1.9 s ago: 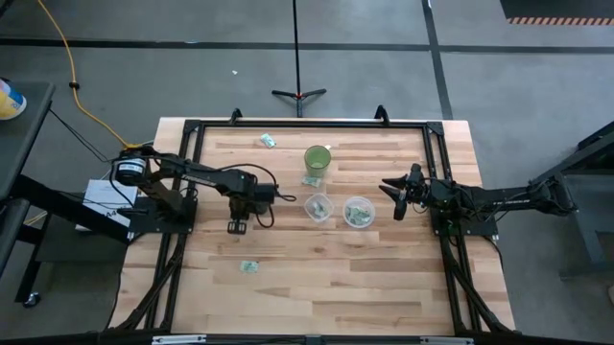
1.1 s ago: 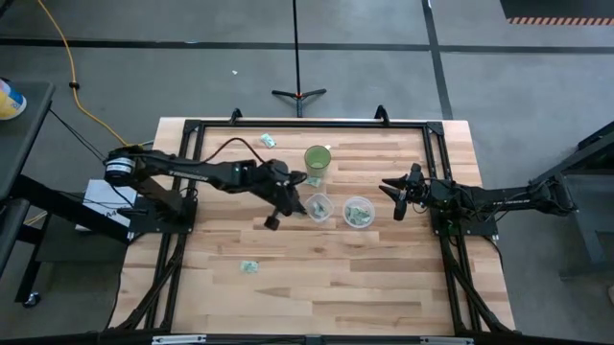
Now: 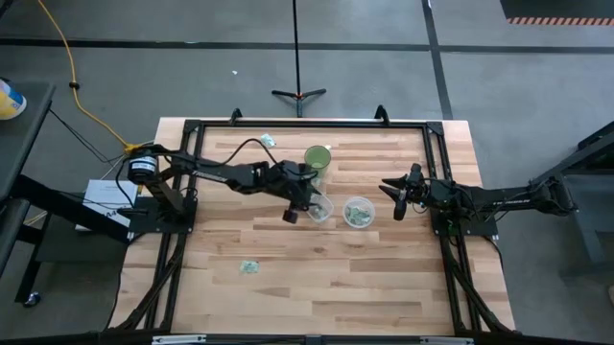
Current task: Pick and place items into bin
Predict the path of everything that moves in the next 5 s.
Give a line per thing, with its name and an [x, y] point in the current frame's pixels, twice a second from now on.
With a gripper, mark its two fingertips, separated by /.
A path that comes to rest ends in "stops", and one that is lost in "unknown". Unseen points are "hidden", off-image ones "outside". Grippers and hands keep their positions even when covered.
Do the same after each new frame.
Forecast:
small teal packet: [249, 266] [249, 266] hidden hidden hidden hidden hidden hidden [315, 208] stops
robot's left gripper: [320, 194]/[318, 205] [271, 222]/[268, 237] [254, 256]/[250, 271] [255, 258]/[254, 273] [254, 257]/[253, 271] [254, 261]/[254, 264] [270, 255]/[269, 255] [305, 217]/[305, 217] [317, 203]/[317, 203] [323, 199]/[320, 205] [308, 171]/[305, 180]

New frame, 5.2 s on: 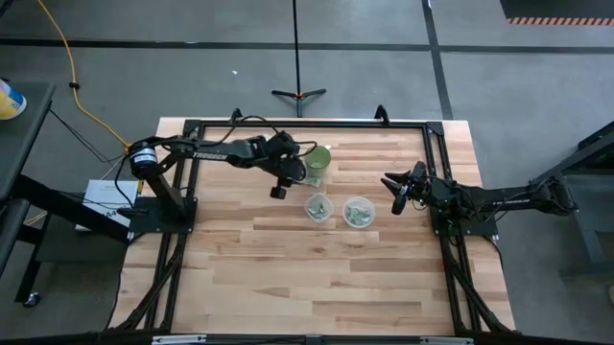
robot's left gripper: [303, 176]/[301, 184] [308, 177]/[306, 185] [307, 177]/[305, 187] [306, 175]/[305, 188] [306, 178]/[305, 190] [309, 180]/[308, 189] [306, 180]/[306, 180] [300, 176]/[300, 176] [303, 182]/[303, 182] [312, 207]/[311, 207] [301, 177]/[298, 187]

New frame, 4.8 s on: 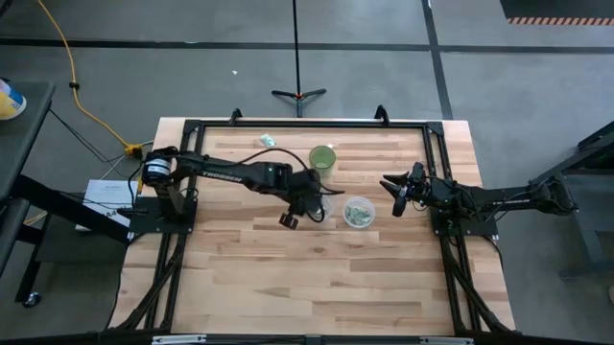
small teal packet: [268, 141] hidden [268, 141] [268, 141] hidden hidden hidden hidden hidden [319, 208] [319, 208]
robot's left gripper: [314, 202]/[311, 209] [278, 152]/[278, 162] [265, 133]/[270, 139] [264, 134]/[269, 139] [263, 138]/[273, 151] [261, 138]/[269, 147] [264, 142]/[265, 143] [279, 160]/[280, 161] [298, 196]/[298, 197] [316, 204]/[316, 205] [319, 199]/[316, 209]

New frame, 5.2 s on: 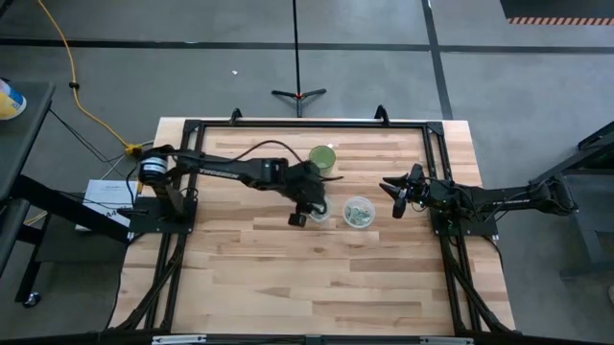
robot's left gripper: [322, 201]/[320, 209] [286, 192]/[286, 193] [249, 185]/[249, 186] [244, 189]/[244, 189] [244, 193]/[244, 193] stops
robot's right gripper: [380, 184]/[382, 179] [379, 184]/[382, 180] [378, 186]/[380, 181] [380, 194]/[380, 188] [386, 196]/[386, 189] stops

